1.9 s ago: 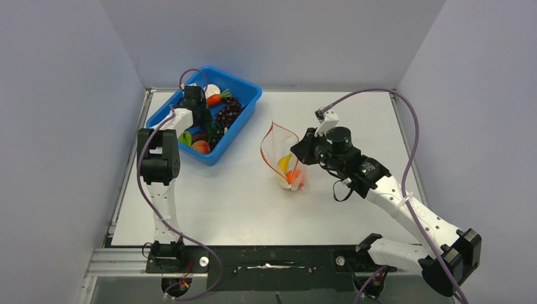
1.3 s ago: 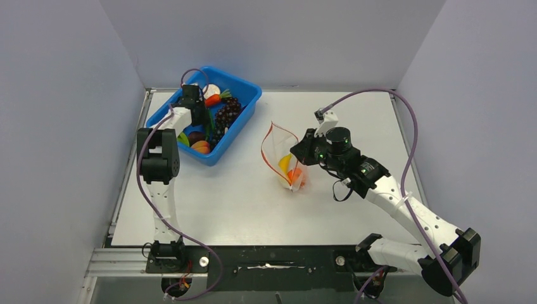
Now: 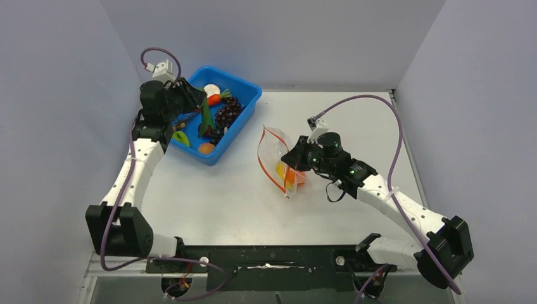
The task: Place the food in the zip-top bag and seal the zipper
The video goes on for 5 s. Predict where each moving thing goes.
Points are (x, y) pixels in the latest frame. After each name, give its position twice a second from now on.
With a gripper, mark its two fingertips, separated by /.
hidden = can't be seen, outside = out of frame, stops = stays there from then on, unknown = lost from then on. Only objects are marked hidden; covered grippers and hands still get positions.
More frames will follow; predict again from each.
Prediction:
clear zip-top bag with orange zipper: (280, 162) (279, 163) (276, 163) (273, 164) (271, 164) (269, 165) (268, 166) (268, 167) (268, 166) (271, 163) (283, 156)
green cucumber: (205, 118) (212, 133) (232, 148) (243, 149) (251, 144) (256, 159) (261, 176) (264, 178) (265, 179) (268, 175) (284, 168)
yellow banana: (284, 174) (284, 176) (282, 177) (278, 178) (273, 178) (271, 178) (269, 178) (270, 178) (270, 178) (273, 173) (289, 167)
round orange fruit: (297, 177) (296, 177) (295, 178) (290, 179) (287, 180) (284, 182) (282, 183) (283, 184) (284, 185) (285, 183) (302, 173)
robot's left gripper: (200, 94)/(204, 93) (206, 114)/(209, 113) (228, 128)/(229, 128) (233, 126)/(234, 126) (245, 125)/(247, 125) (250, 133)/(253, 134) (247, 139)/(252, 140) (238, 147)/(246, 147) (238, 158)/(247, 157) (246, 158)/(247, 158) (265, 143)/(265, 143)
robot's right gripper: (283, 158)/(283, 158) (278, 158)/(278, 158) (271, 159)/(271, 159) (267, 159)/(267, 159) (265, 159)/(265, 159) (265, 159)/(265, 159) (266, 158)/(266, 158) (267, 155)/(267, 155) (269, 155)/(269, 155) (274, 154)/(274, 154) (288, 144)/(288, 144)

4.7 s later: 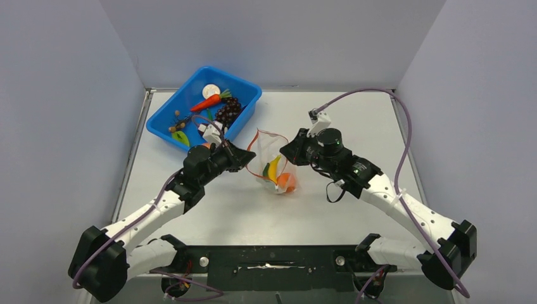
green cucumber: (269, 173) (283, 170) (279, 175) stops
dark red round fruit: (205, 130) (205, 130) (205, 130) (205, 130) (205, 130) (205, 130) (205, 130) (202, 124) (205, 124) (217, 132) (245, 146)
yellow banana: (274, 170) (288, 170) (286, 176) (286, 175) (286, 174) stops
round orange fruit: (286, 182) (302, 175) (299, 181) stops
robot's left gripper: (255, 153)/(255, 153) (264, 149)/(267, 148) (240, 137)/(253, 137) (199, 118)/(213, 115) (193, 116)/(207, 113) (197, 128)/(210, 124) (199, 128)/(209, 126) (197, 123)/(207, 121) (194, 118)/(205, 116) (209, 128)/(217, 126) (238, 140)/(243, 142)

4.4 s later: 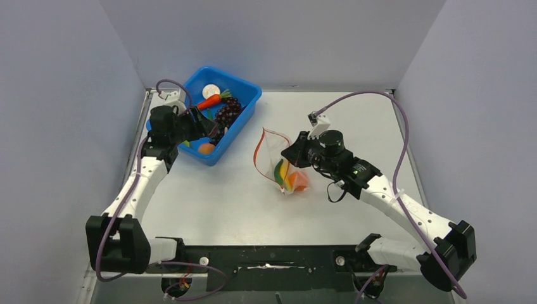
dark red round fruit: (211, 129) (239, 143) (259, 156) (266, 167) (273, 169) (282, 166) (292, 166) stops
robot's left gripper: (204, 126)/(213, 124) (229, 136)/(235, 137) (256, 149)/(261, 151) (256, 147)/(263, 149) (251, 147)/(261, 149) (236, 145)/(249, 147) (213, 128)/(231, 129) (201, 114)/(216, 112) (208, 110)/(219, 107) (215, 115)/(225, 112) (220, 116)/(224, 114)
robot's right gripper: (284, 152)/(284, 152) (280, 150)/(280, 150) (278, 150)/(278, 150) (278, 150)/(278, 150) (279, 150)/(279, 150) (285, 148)/(285, 148) (295, 149)/(295, 149) (293, 150)/(293, 150) (291, 148)/(291, 148) stops

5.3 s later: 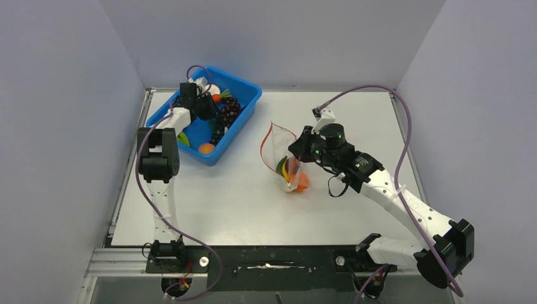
clear zip-top bag with orange zipper: (284, 158) (284, 158) (284, 158) (283, 159) (281, 160) (278, 162) (276, 164) (276, 164) (276, 163) (274, 163) (271, 165)
green cucumber: (282, 170) (282, 170) (282, 170) (281, 170) (280, 172) (279, 174) (278, 176) (278, 176) (277, 176) stops
bunch of dark red grapes: (227, 112) (220, 116) (212, 121) (211, 122) (221, 124) (232, 129) (243, 133) (255, 139) (257, 144) (255, 148) (257, 157)
robot's left gripper: (220, 114)/(221, 114) (213, 107)/(214, 106) (206, 112)/(207, 111) (203, 106)/(205, 106) (205, 103)/(206, 103) (219, 115)/(220, 115) (235, 116)/(236, 116) (245, 119)/(246, 119) (249, 129)/(249, 129) (246, 132)/(247, 131) (251, 143)/(252, 142)
robot's right gripper: (291, 147)/(291, 147) (291, 147)/(291, 147) (289, 149)/(289, 149) (286, 149)/(286, 149) (281, 152)/(281, 152) (274, 154)/(274, 154) (270, 154)/(270, 154) stops

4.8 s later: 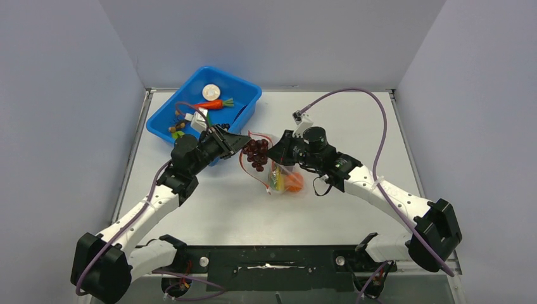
clear zip-top bag with orange zipper: (272, 165) (270, 167) (269, 169) (273, 168) (277, 168) (275, 165) (273, 160) (277, 157) (288, 158) stops
green cucumber: (274, 178) (273, 178) (273, 176) (274, 171) (274, 167) (271, 169) (267, 171) (271, 168) (285, 168) stops
dark red round fruit: (286, 170) (284, 169) (284, 169) (282, 163) (281, 159) (277, 159) (272, 160) (278, 160) (293, 164) stops
bunch of dark red grapes: (257, 154) (257, 164) (258, 174) (264, 176) (268, 177) (270, 174) (273, 171) (275, 168) (286, 171) stops
yellow banana: (279, 179) (280, 179) (282, 178) (282, 173) (283, 169) (276, 168) (268, 168) (273, 163) (290, 169) (296, 171) (297, 168)
round orange fruit: (294, 182) (294, 180) (295, 178) (297, 174) (299, 170) (287, 174) (273, 180) (277, 182) (296, 185) (303, 185) (304, 182)
robot's left gripper: (248, 138)/(249, 137) (254, 151)/(256, 150) (251, 142)/(259, 141) (242, 165)/(251, 164) (252, 168)/(259, 168) (260, 159)/(260, 159) (267, 144)/(267, 144) (265, 141)/(266, 141) (247, 128)/(260, 129) (203, 117)/(215, 115) (184, 114)/(192, 113)
robot's right gripper: (267, 153)/(267, 153) (267, 152)/(267, 152) (271, 150)/(271, 150) (276, 147)/(276, 147) (277, 146)/(277, 146) (281, 146)/(281, 146) (289, 148)/(289, 148) (292, 147)/(292, 147) (298, 145)/(298, 145) (298, 146)/(298, 146) (298, 140)/(298, 140)

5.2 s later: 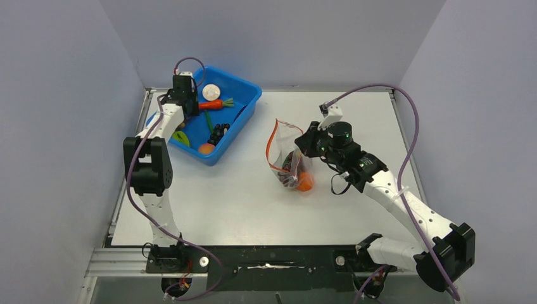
twig with small tan fruits: (184, 121) hidden hidden (193, 120) (201, 111) (206, 104) (233, 110) (251, 117) (261, 131) (270, 143) (271, 146)
robot's left gripper: (182, 112)/(191, 112) (184, 123)/(190, 123) (188, 125)/(188, 125) (191, 112)/(191, 112) (195, 105)/(195, 105) (201, 99)/(201, 99) (219, 107)/(219, 107) (244, 117)/(244, 117) (260, 139)/(260, 139) (264, 149)/(264, 149) (273, 157)/(273, 157)
robot's right gripper: (298, 140)/(298, 140) (299, 139)/(299, 139) (299, 139)/(299, 139) (299, 140)/(299, 140) (297, 141)/(297, 141) (293, 141)/(293, 141) (285, 138)/(285, 138) (282, 138)/(282, 138) (282, 137)/(282, 137) stops

